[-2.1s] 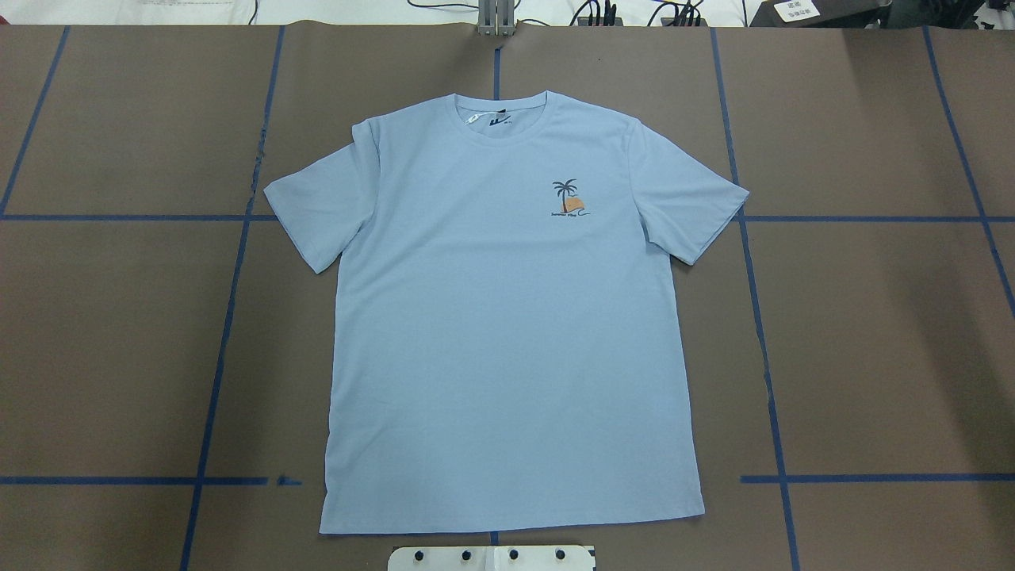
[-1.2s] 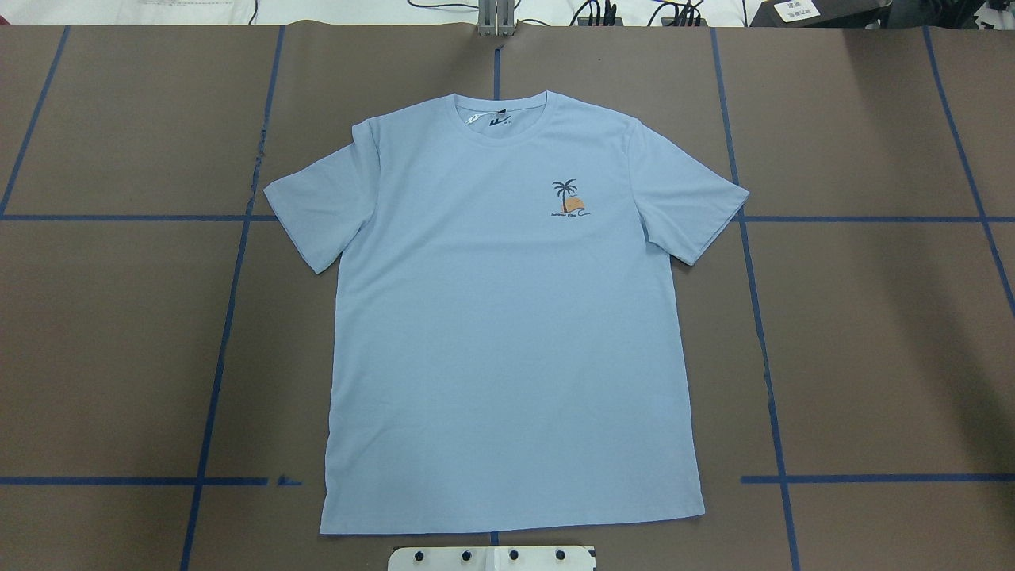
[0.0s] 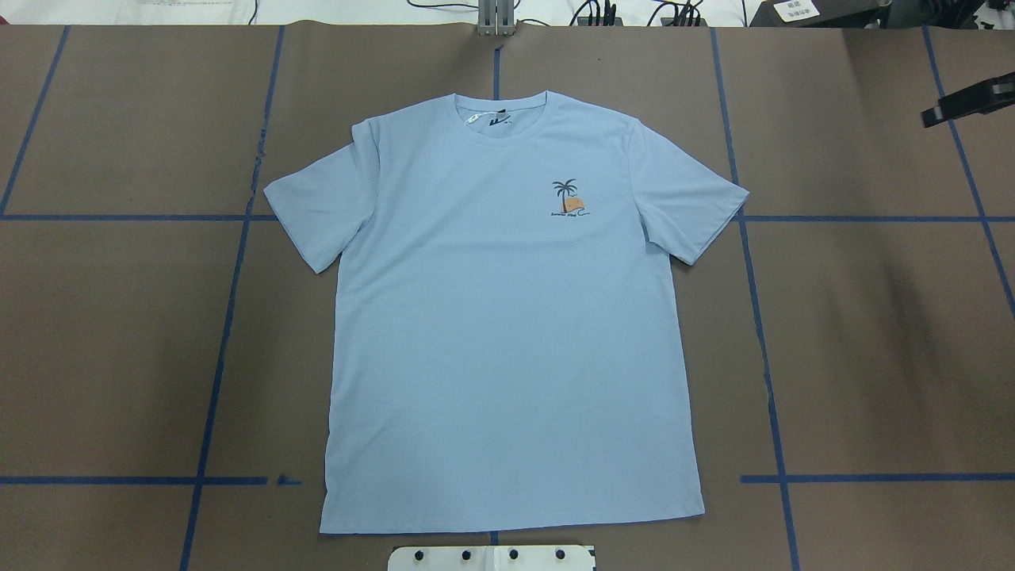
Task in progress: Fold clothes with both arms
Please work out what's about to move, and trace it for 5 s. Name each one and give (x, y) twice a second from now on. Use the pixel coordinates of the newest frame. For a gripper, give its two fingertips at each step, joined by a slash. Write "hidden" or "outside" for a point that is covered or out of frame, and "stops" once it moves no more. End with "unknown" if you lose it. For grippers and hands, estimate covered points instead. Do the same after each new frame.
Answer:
robot's right gripper: (853, 127)/(906, 119) (755, 159)/(797, 156) (732, 183)/(766, 180) (729, 194)/(756, 191) (726, 198)/(748, 195) (727, 193)/(728, 193) (688, 169)/(689, 169) (607, 179)/(608, 179) (583, 188)/(585, 188) (555, 177)/(576, 179) (557, 124)/(615, 128)

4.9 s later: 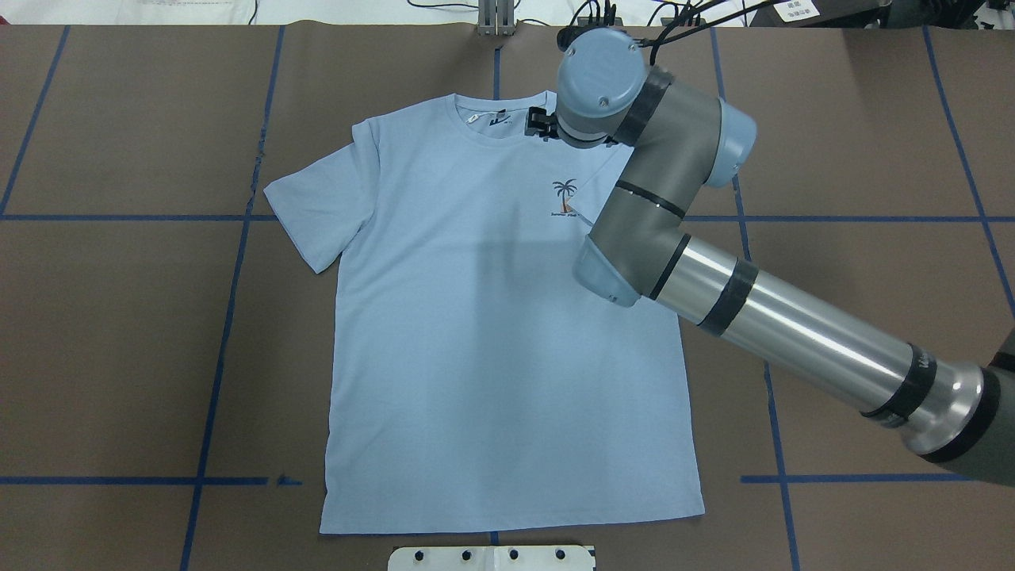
robot's left gripper: outside (13, 95)/(68, 112) (173, 134)/(217, 138) (241, 169)/(279, 170) (253, 175)/(289, 175) (269, 191)/(300, 193) (280, 192)/(294, 193) (299, 186)/(300, 186) (353, 175)/(354, 175) (409, 181)/(410, 180) (423, 184)/(427, 184)
robot's right gripper: (550, 134)/(606, 139) (654, 66)/(714, 62) (774, 50)/(833, 39) (791, 51)/(849, 40) stops

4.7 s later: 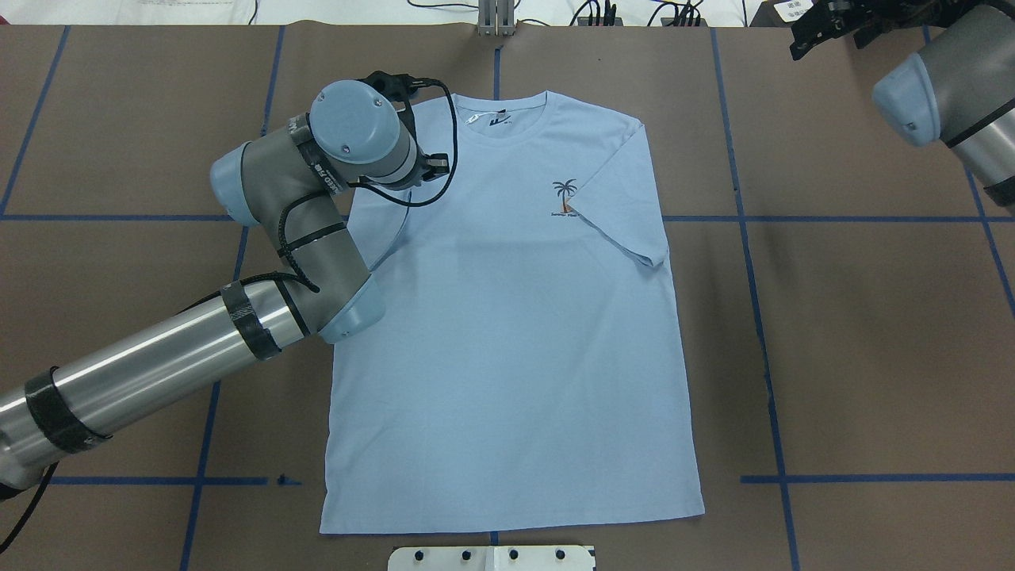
robot's left gripper: (417, 180)/(418, 180) (420, 185)/(432, 184) (376, 200)/(430, 202) (343, 269)/(402, 272) (322, 389)/(381, 385) (319, 497)/(365, 489) (317, 518)/(358, 511) (323, 520)/(356, 514) (326, 522)/(355, 517) (329, 526)/(352, 522) (330, 527)/(346, 525)
robot's right gripper: (793, 56)/(852, 45) (786, 63)/(844, 52) (738, 129)/(798, 123) (691, 270)/(756, 275) (671, 398)/(731, 411) (665, 432)/(723, 444) stops

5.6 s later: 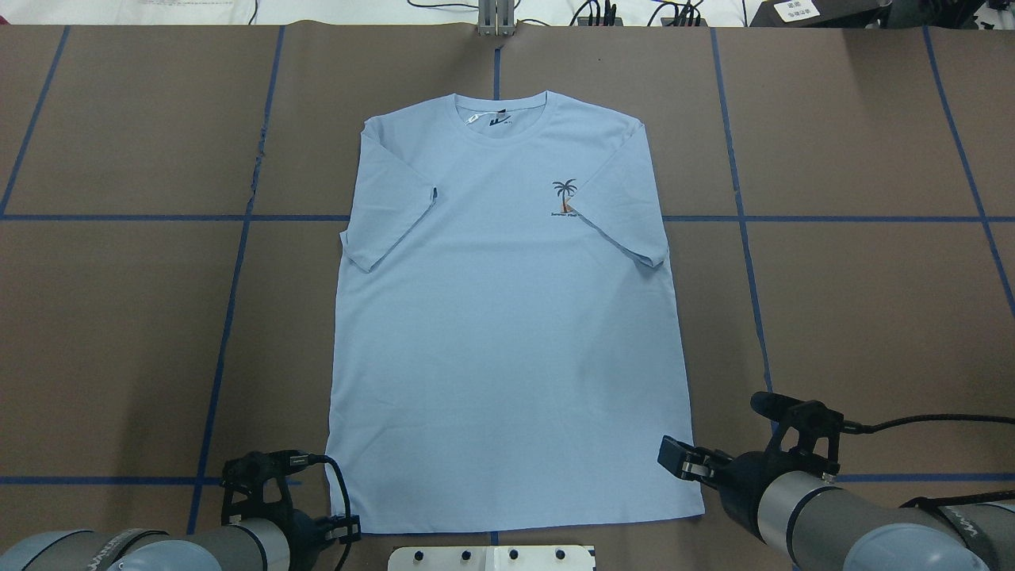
robot's left gripper: (344, 521)/(345, 521) (356, 513)/(357, 513) (361, 514)/(362, 514) stops
robot's right gripper: (662, 444)/(713, 457) (678, 469)/(715, 481) (676, 478)/(714, 489) (677, 486)/(713, 495) (678, 490)/(708, 498) (678, 493)/(705, 499) (690, 496)/(690, 496) (703, 489)/(703, 489) (710, 492)/(711, 492) (670, 502)/(713, 510) (673, 500)/(709, 507)

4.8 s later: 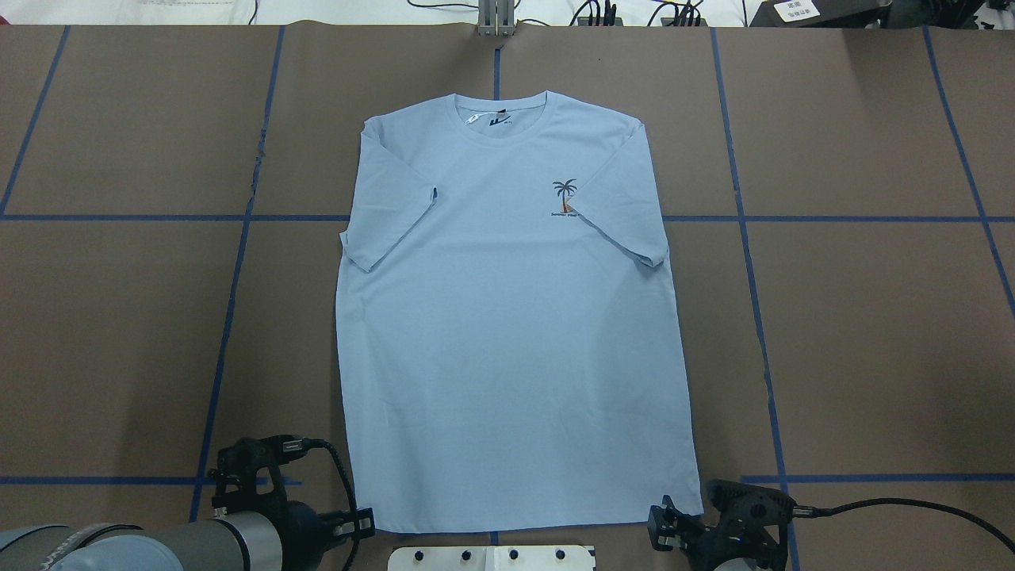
light blue t-shirt: (509, 322) (509, 322) (511, 322) (511, 322) (512, 322) (513, 331) (511, 345) (504, 276) (501, 253) stops
robot's left gripper: (367, 517)/(368, 516) (368, 517)/(369, 517) (373, 517)/(374, 517) (374, 517)/(375, 517) (374, 516)/(375, 516) (354, 515)/(355, 515) (309, 459)/(310, 459) (294, 283)/(295, 283) (313, 193)/(314, 193) (341, 171)/(342, 171) (344, 173)/(344, 173)
robot's right gripper: (668, 502)/(715, 510) (676, 497)/(706, 503) (684, 496)/(705, 500) (690, 497)/(698, 499) (699, 490)/(700, 490) (735, 476)/(736, 476) (745, 417)/(746, 417) (712, 280)/(713, 280) (674, 166)/(675, 166) (646, 141)/(647, 142) (646, 159)/(646, 159)

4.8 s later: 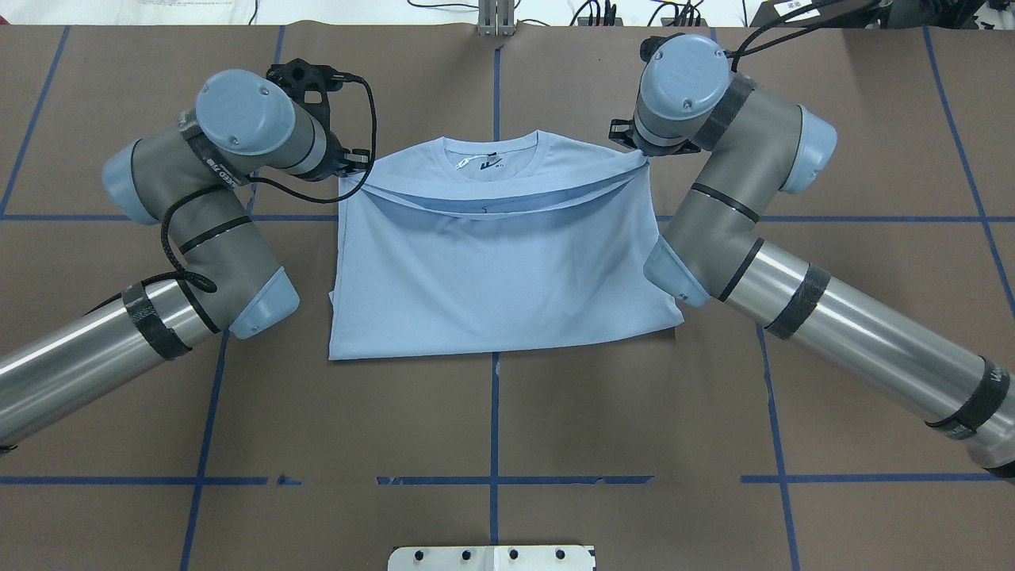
light blue t-shirt: (501, 251) (501, 251) (501, 251) (501, 251) (501, 251) (501, 251) (501, 251) (501, 251) (495, 249) (451, 229) (412, 211)
robot's left gripper: (344, 170)/(345, 170) (344, 176)/(344, 176) (343, 175)/(344, 175) (328, 177)/(362, 181) (322, 265)/(376, 272) (336, 328)/(387, 331) (329, 338)/(374, 341) (353, 342)/(360, 342) (340, 334)/(341, 335) (267, 237)/(268, 238) (259, 116)/(260, 116)
robot's right gripper: (646, 151)/(647, 151) (645, 167)/(646, 167) (647, 166)/(649, 166) (627, 158)/(662, 160) (612, 152)/(669, 153) stops

